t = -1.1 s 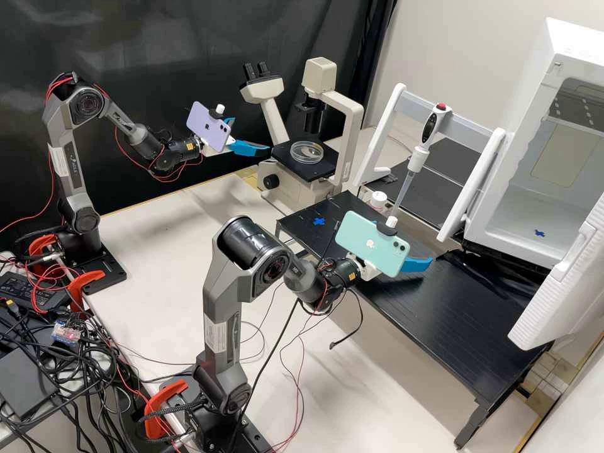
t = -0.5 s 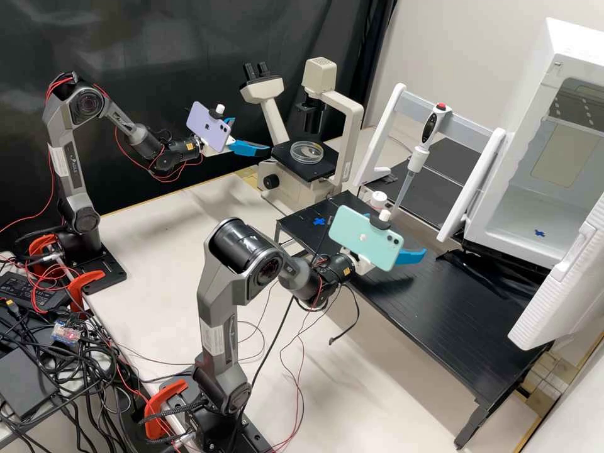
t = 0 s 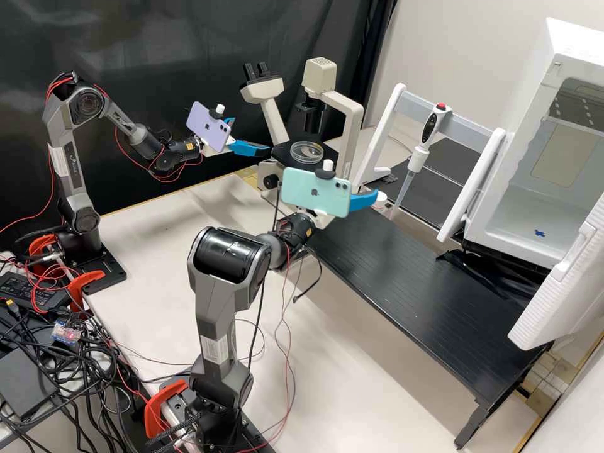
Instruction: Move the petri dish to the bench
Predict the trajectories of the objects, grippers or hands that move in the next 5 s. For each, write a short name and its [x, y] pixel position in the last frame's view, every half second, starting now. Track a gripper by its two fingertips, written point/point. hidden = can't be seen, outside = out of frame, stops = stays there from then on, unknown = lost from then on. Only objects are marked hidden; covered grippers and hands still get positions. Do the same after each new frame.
clear petri dish: [307, 152] [307, 152] [307, 152] [307, 152] [307, 152] [307, 152] [307, 152] [306, 152] [305, 153] [304, 157] [301, 173]
robot's right gripper: [376, 193]/[317, 173] [330, 143]/[272, 142] [326, 138]/[270, 129] [331, 160]/[280, 146] [331, 167]/[281, 150] [314, 170]/[291, 162] [313, 170]/[291, 162] [312, 171]/[289, 163] [311, 173]/[288, 165] [313, 173]/[289, 166] [309, 170]/[283, 164]

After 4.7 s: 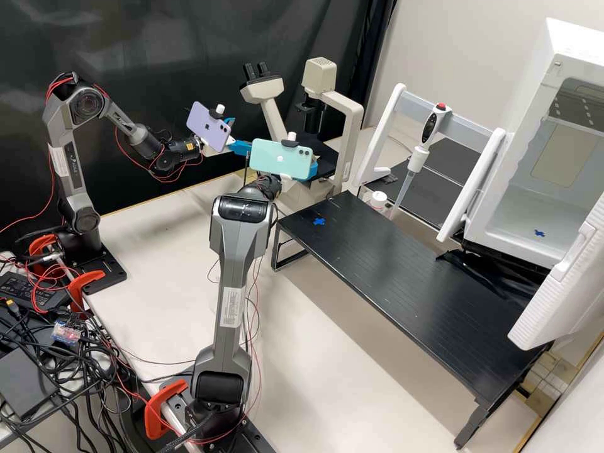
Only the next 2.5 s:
clear petri dish: [302, 161] [300, 180] [312, 201] [320, 215] [323, 219] [324, 221]
robot's right gripper: [312, 169]/[287, 163] [311, 181]/[284, 173] [322, 212]/[294, 203] [335, 222]/[307, 211] [334, 226]/[307, 216] [350, 235]/[292, 213]

